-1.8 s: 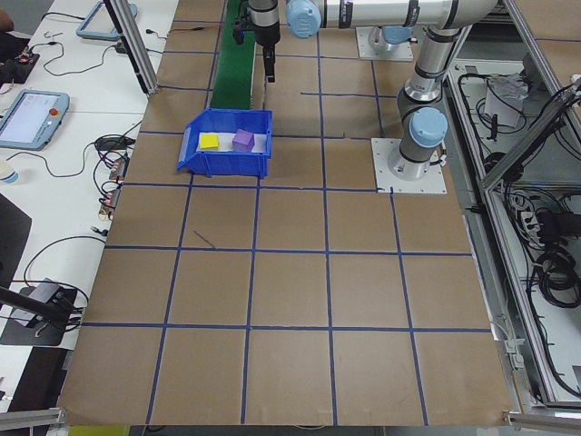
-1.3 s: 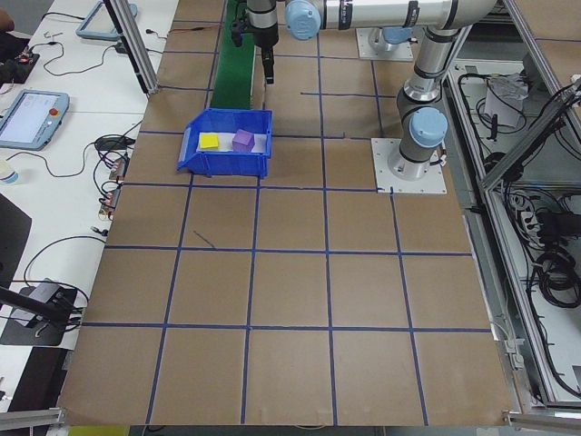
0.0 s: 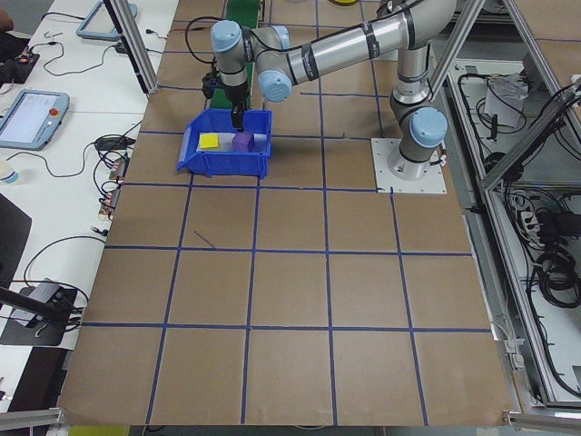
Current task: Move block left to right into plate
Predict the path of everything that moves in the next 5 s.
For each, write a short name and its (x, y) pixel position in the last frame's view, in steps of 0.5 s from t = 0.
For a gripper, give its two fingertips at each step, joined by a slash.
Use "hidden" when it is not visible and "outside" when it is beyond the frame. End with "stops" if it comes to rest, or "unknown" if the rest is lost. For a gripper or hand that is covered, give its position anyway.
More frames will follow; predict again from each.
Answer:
purple block: (243, 142) (243, 142) (243, 142) (243, 142) (238, 131) (233, 120) (228, 107) (230, 78) (230, 88) (231, 93) (231, 88)
robot's left gripper: (241, 130)/(244, 111) (242, 137)/(248, 118) (238, 143)/(247, 125) (237, 148)/(247, 131) (242, 149)/(248, 138) (238, 141)/(241, 136) (229, 103)/(232, 98) (231, 78)/(233, 73) (230, 92)/(233, 84) (229, 98)/(234, 82) (219, 83)/(224, 66)

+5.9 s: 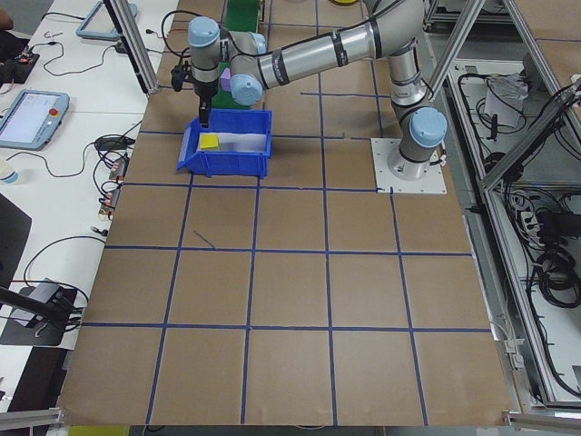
purple block: (231, 80) (232, 74) (233, 68) (233, 63) (234, 59) (235, 55) (236, 50) (236, 45) (236, 40) (237, 35) (237, 30)
yellow block: (209, 142) (209, 142) (209, 142) (210, 136) (217, 109) (224, 82) (225, 85) (227, 89) (227, 86) (228, 80) (229, 74)
robot's left gripper: (206, 124)/(209, 105) (205, 145)/(207, 126) (208, 150)/(209, 140) (206, 145)/(207, 141) (207, 103)/(208, 98) (222, 82)/(223, 75) (225, 98)/(227, 81) (220, 84)/(222, 65) (249, 68)/(249, 50) (273, 70)/(271, 51) (274, 73)/(272, 54)
robot's right gripper: outside outside outside outside outside outside outside outside outside outside (235, 4)/(241, 2)

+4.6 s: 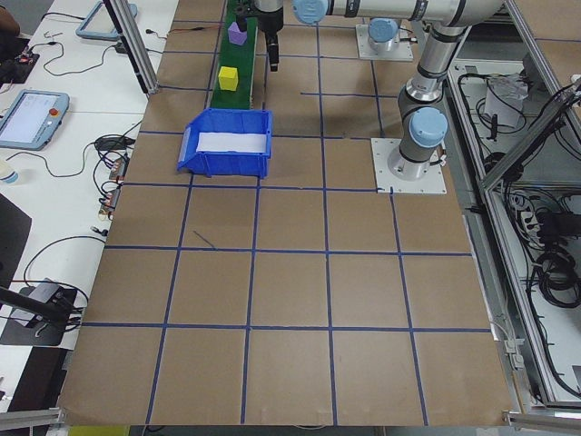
purple block: (237, 34) (238, 29) (238, 25) (239, 21) (240, 15) (240, 11) (241, 7) (241, 3) (241, 1) hidden hidden
yellow block: (228, 78) (229, 73) (230, 67) (231, 62) (232, 57) (232, 52) (233, 47) (234, 42) (235, 37) (235, 33) (236, 28)
robot's right gripper: (236, 1)/outside (235, 5)/(240, 3) (232, 7)/(238, 7) (231, 12)/(237, 11) (233, 18)/(237, 17) (240, 17)/(242, 15) outside outside outside outside outside

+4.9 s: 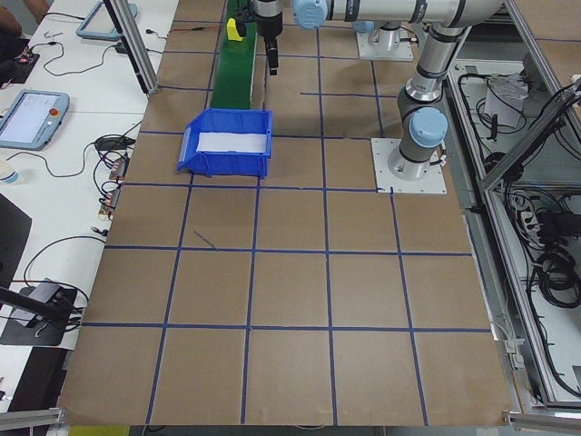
yellow block: (236, 29) (237, 24) (237, 20) (238, 16) (238, 11) (239, 7) hidden hidden hidden hidden hidden
robot's right gripper: outside outside outside outside (233, 10)/(238, 9) (236, 13)/(239, 11) outside outside outside outside outside

